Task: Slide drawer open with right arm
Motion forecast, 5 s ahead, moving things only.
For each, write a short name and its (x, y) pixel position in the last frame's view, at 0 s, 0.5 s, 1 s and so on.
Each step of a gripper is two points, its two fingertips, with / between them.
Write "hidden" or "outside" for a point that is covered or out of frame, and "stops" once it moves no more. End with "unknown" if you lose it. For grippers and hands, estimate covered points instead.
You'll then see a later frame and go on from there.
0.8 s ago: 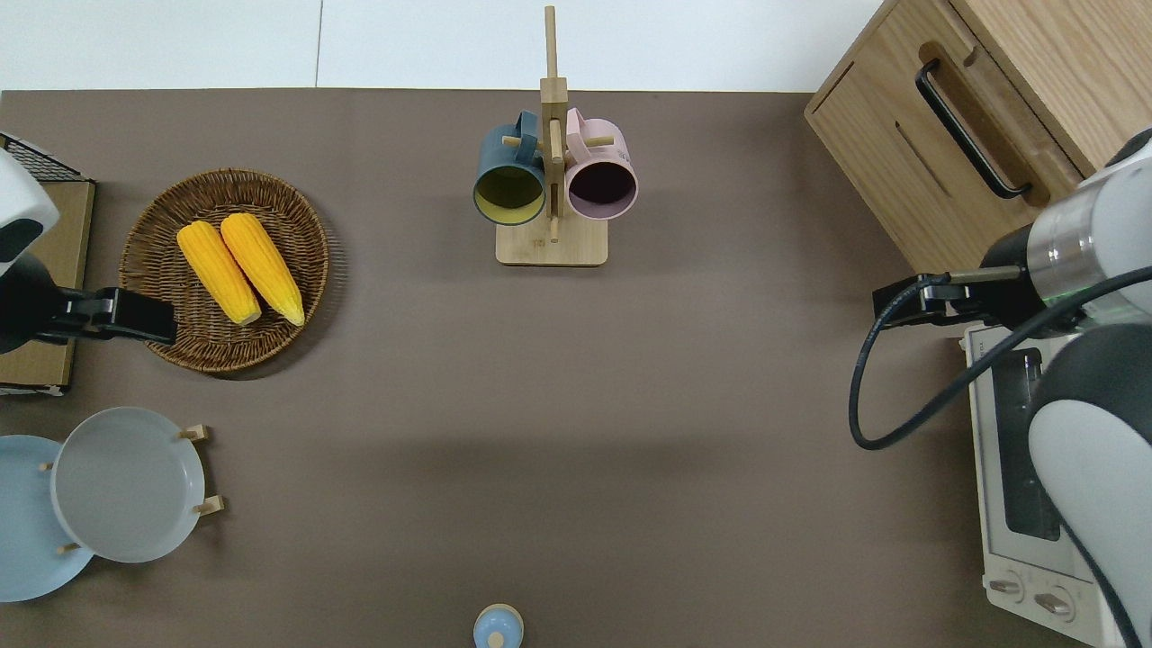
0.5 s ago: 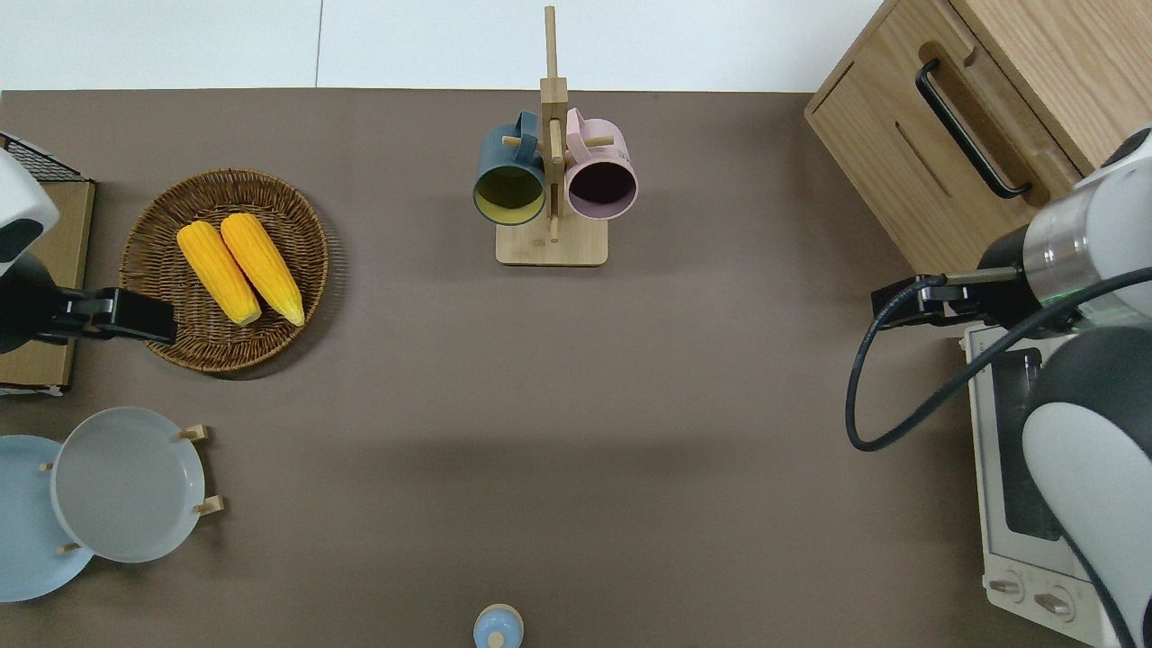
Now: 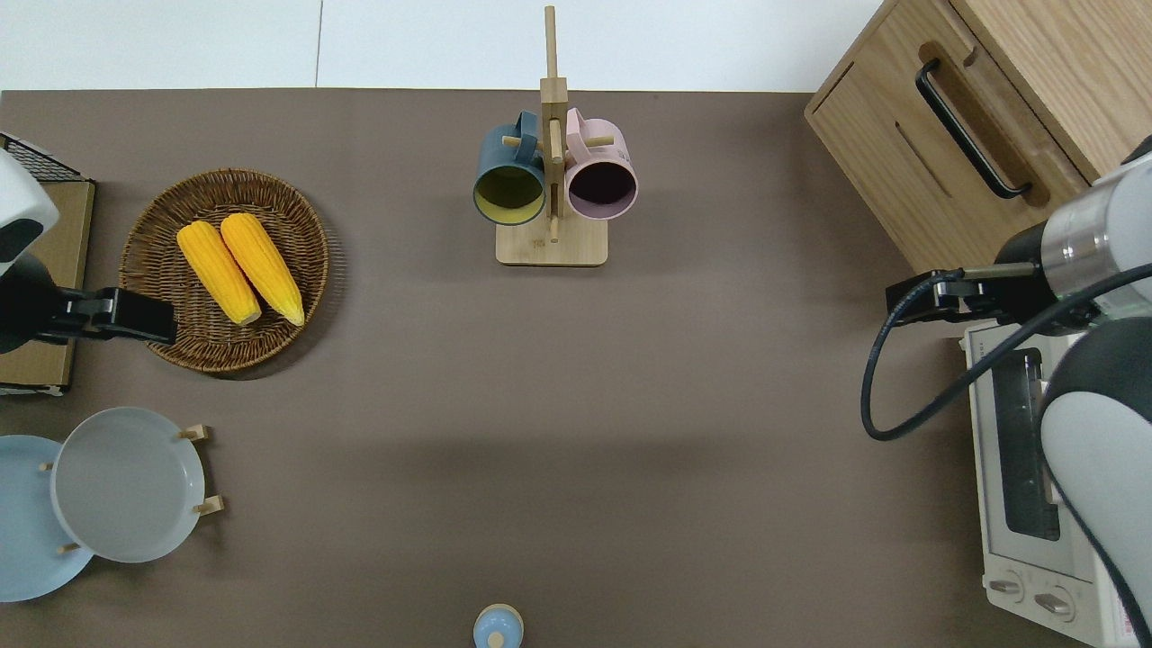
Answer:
wooden drawer with black handle: (1096, 47) (1096, 47) (1096, 47) (1096, 47) (1096, 47) (1096, 47) (1096, 47) (1094, 48) (1093, 48) (1069, 64) (1008, 101)
robot's right gripper: (1002, 312)/(902, 314) (1053, 280)/(941, 292) (1028, 215)/(913, 247) (979, 160)/(884, 205) (954, 129)/(886, 181) (961, 106)/(914, 160) (993, 98)/(948, 153) (1007, 107)/(979, 136) (993, 118)/(982, 129) (968, 134)/(958, 144) (899, 176)/(890, 185)

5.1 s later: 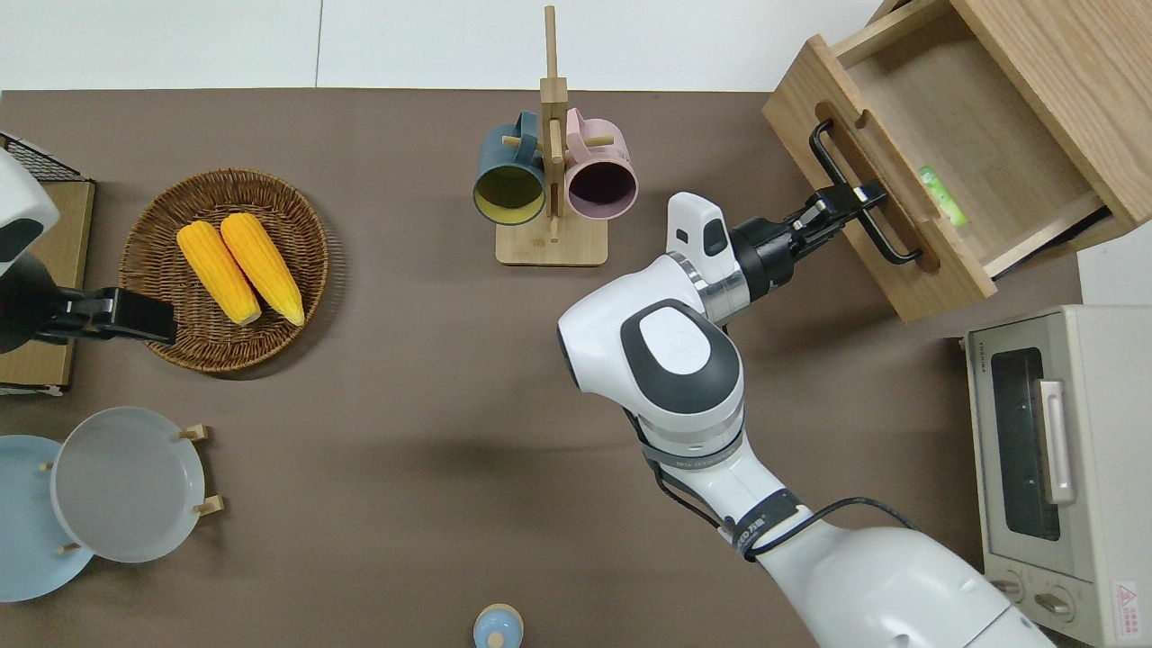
wooden drawer with black handle: (990, 112) (927, 151) (904, 165) stops
robot's right gripper: (881, 186)/(873, 195) (809, 231)/(802, 239) (789, 242)/(783, 249) (789, 240)/(778, 252) (786, 244)/(753, 266) (759, 272)/(720, 293) (735, 313)/(669, 330) (879, 316)/(769, 321) (1009, 280)/(892, 280) (1037, 256)/(938, 256) (1025, 252)/(931, 253)

